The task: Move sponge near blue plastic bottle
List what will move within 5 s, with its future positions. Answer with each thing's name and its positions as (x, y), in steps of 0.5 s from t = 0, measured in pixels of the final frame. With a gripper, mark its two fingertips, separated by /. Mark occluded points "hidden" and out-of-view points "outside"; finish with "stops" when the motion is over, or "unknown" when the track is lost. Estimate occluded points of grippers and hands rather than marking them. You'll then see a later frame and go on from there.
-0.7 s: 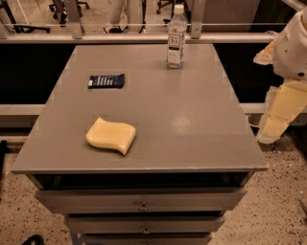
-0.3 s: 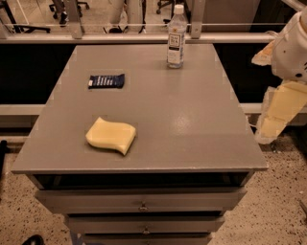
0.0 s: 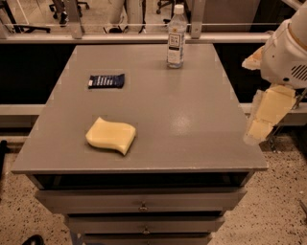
yellow sponge: (111, 135) (111, 135) (111, 135) (111, 135) (111, 135) (110, 136) (123, 123) (142, 106) (159, 98) (178, 92) (189, 84)
robot gripper: (250, 142)/(243, 65) (197, 153)/(202, 84) (157, 160)/(170, 96) (127, 164)/(145, 105) (105, 163)/(127, 116) (102, 154)/(116, 122) (117, 136)/(127, 111) (137, 119)/(146, 94) (153, 110)/(163, 88) (172, 102)/(181, 82) (184, 93)/(193, 76)

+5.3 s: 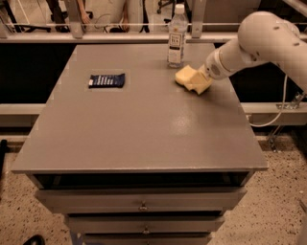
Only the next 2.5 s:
yellow sponge: (194, 79) (194, 74) (195, 72) stops
robot gripper: (188, 87)/(197, 71) (189, 82)/(197, 67) (189, 79)/(198, 64) (190, 78)/(199, 63) (188, 79)/(199, 61) (186, 80)/(200, 60)

